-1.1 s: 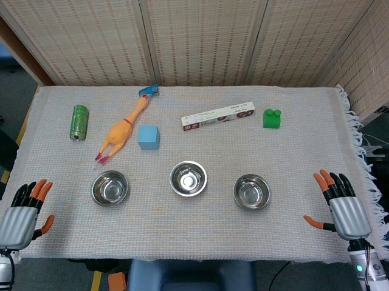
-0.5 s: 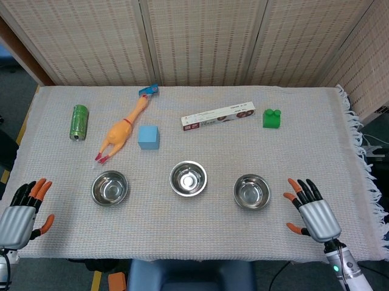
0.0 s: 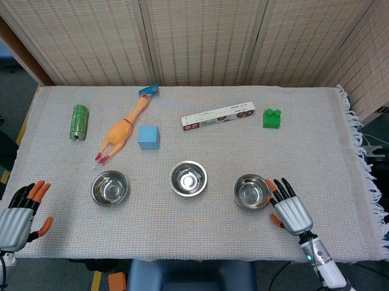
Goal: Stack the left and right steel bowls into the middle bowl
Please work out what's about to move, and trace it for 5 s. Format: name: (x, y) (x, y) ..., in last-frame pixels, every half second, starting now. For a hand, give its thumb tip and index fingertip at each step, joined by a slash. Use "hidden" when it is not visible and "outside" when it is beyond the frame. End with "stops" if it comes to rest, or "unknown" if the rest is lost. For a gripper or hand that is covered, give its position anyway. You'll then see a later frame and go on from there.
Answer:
steel bowl: (252, 192) (251, 190) (250, 186) (243, 178) (222, 167) (198, 170) (189, 174) stops
left robot hand: (51, 218)/(49, 184) (50, 218)/(48, 184) (48, 218)/(46, 184) (46, 217)/(44, 183) (44, 216)/(41, 182) (42, 215)/(39, 181) (41, 215)/(37, 181) (52, 218)/(51, 185) (76, 223)/(81, 194) (93, 213)/(99, 196) (99, 206)/(102, 197)
right robot hand: (271, 215)/(267, 198) (265, 208)/(262, 195) (261, 202)/(257, 191) (256, 192)/(252, 183) (236, 183)/(232, 173) (211, 184)/(206, 174) (204, 188)/(193, 171) (235, 198)/(222, 168) (294, 210)/(294, 174) (302, 214)/(304, 178) (301, 214)/(302, 177)

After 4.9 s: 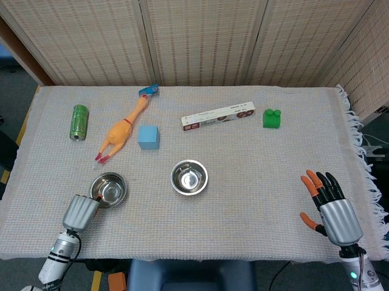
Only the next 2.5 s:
steel bowl: (108, 190) (114, 184) (140, 172) (179, 175) (186, 177) (189, 178)
left robot hand: (97, 206)/(100, 198) (107, 204)/(109, 193) (132, 191)/(135, 179) (168, 192)/(174, 181) (171, 191)/(179, 179) (143, 197)/(153, 176)
right robot hand: (301, 214)/(302, 177) (302, 213)/(303, 176) (305, 210)/(306, 173) (307, 210)/(309, 171) (309, 209)/(312, 170) (310, 210)/(312, 172)

